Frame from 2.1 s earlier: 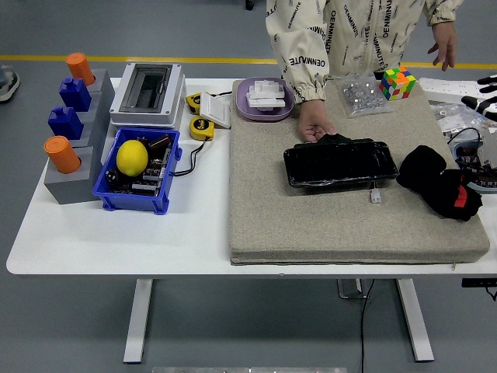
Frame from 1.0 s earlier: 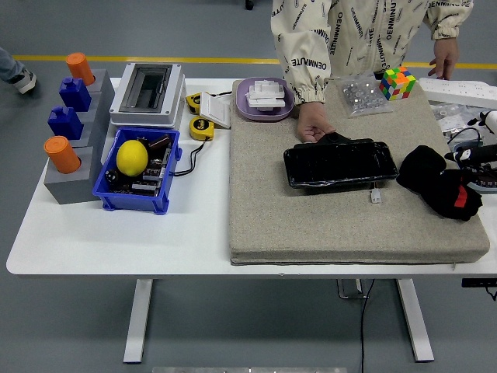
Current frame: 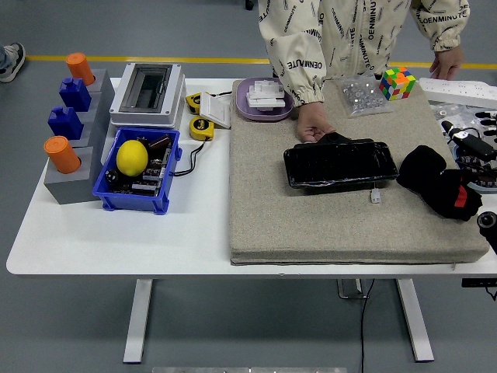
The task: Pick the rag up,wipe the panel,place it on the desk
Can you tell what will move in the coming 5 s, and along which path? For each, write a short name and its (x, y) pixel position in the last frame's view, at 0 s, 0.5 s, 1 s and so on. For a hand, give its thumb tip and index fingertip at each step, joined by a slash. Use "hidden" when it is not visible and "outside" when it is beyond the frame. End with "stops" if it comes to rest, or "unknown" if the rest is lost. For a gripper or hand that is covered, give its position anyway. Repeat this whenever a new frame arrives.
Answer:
robot hand: (445, 124)/(477, 115) (433, 139)/(462, 126) (429, 148)/(453, 134) (431, 156)/(457, 145) (415, 169)/(439, 155) (409, 180)/(436, 162) (410, 180)/(436, 162) (413, 178)/(441, 161) (408, 182)/(436, 161) (411, 178)/(436, 158) (415, 186)/(441, 166)

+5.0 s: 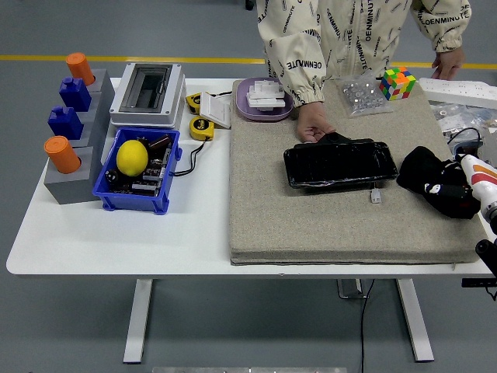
black rag with red tag: (440, 183) (440, 182) (438, 181) (438, 182) (440, 184) (445, 180) (446, 165) (435, 151) (418, 153) (401, 155) (367, 156)
robot hand: (415, 186)/(441, 166) (416, 185)/(443, 165) (410, 186)/(438, 165) (410, 186)/(439, 166) (414, 187)/(442, 167) (420, 181)/(447, 162) (421, 168)/(448, 149) (410, 156)/(436, 136) (394, 157)/(419, 139) (377, 161)/(401, 141) (345, 163)/(366, 141)

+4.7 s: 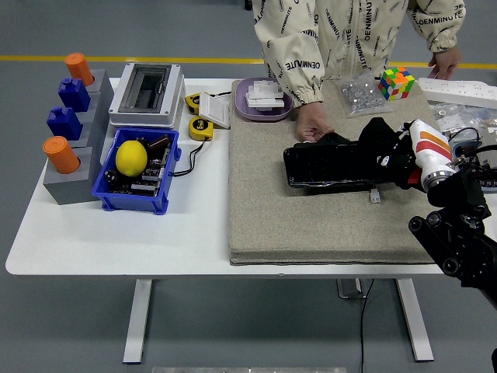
black rag with red tag: (392, 155) (350, 157) (311, 160) (299, 164) (308, 157) (339, 152) (372, 146) (395, 142) (401, 150) (391, 156) (364, 156)
robot hand: (369, 162)/(392, 141) (329, 165)/(349, 141) (291, 170)/(307, 144) (279, 177)/(294, 149) (288, 167)/(304, 140) (318, 159)/(336, 134) (350, 153)/(369, 129) (373, 149)/(394, 125) (377, 157)/(399, 133) (368, 163)/(389, 139) (340, 164)/(361, 140)

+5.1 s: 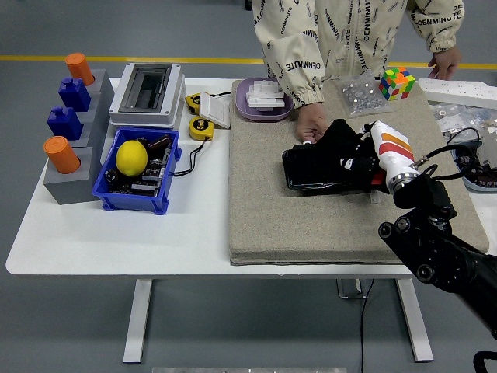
black rag with red tag: (357, 155) (312, 166) (298, 176) (325, 165) (365, 157) (403, 155) (421, 155) (411, 155) (381, 156) (327, 164) (295, 185)
robot hand: (333, 164)/(354, 141) (290, 177)/(307, 149) (276, 188)/(290, 159) (304, 174)/(320, 147) (343, 164)/(363, 141) (381, 161)/(403, 139) (398, 161)/(421, 139) (388, 160)/(411, 138) (357, 162)/(379, 140) (305, 174)/(323, 147) (275, 196)/(287, 168)

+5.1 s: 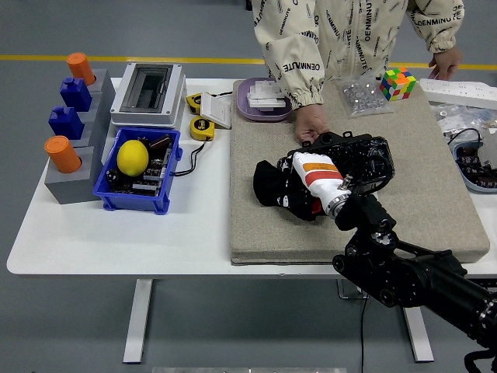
black rag with red tag: (290, 190) (290, 186) (310, 174) (353, 164) (386, 162) (405, 162) (426, 162) (447, 166) (457, 174) (461, 184) (453, 190)
robot hand: (270, 201)/(281, 173) (269, 198)/(280, 169) (287, 184)/(302, 156) (329, 170)/(347, 145) (363, 167)/(384, 142) (380, 168)/(402, 144) (403, 168)/(425, 144) (425, 171)/(448, 148) (434, 178)/(460, 156) (437, 188)/(464, 165) (427, 192)/(455, 169)
human hand on the left: (326, 131)/(316, 140) (329, 131)/(319, 140) (332, 132)/(321, 141) stops

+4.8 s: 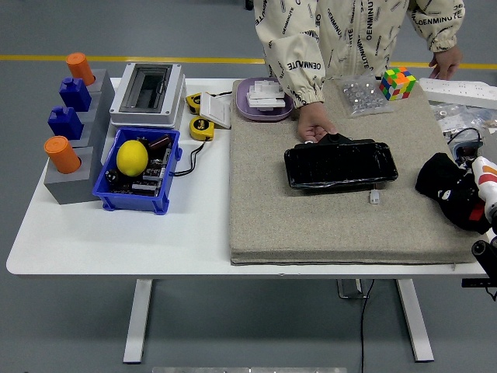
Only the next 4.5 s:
robot hand: (430, 194)/(457, 172) (422, 188)/(452, 166) (429, 177)/(457, 158) (451, 163)/(478, 143) (465, 153)/(492, 131) (468, 148)/(495, 128) (470, 146)/(495, 128) stops
human hand on the right: (429, 66)/(431, 78) (429, 66)/(431, 78) (429, 66)/(431, 78) (428, 67)/(430, 78) (426, 69)/(428, 78) (439, 51)/(449, 59) (428, 103)/(449, 111) (415, 154)/(441, 157) (408, 147)/(432, 154) (397, 125)/(415, 145)

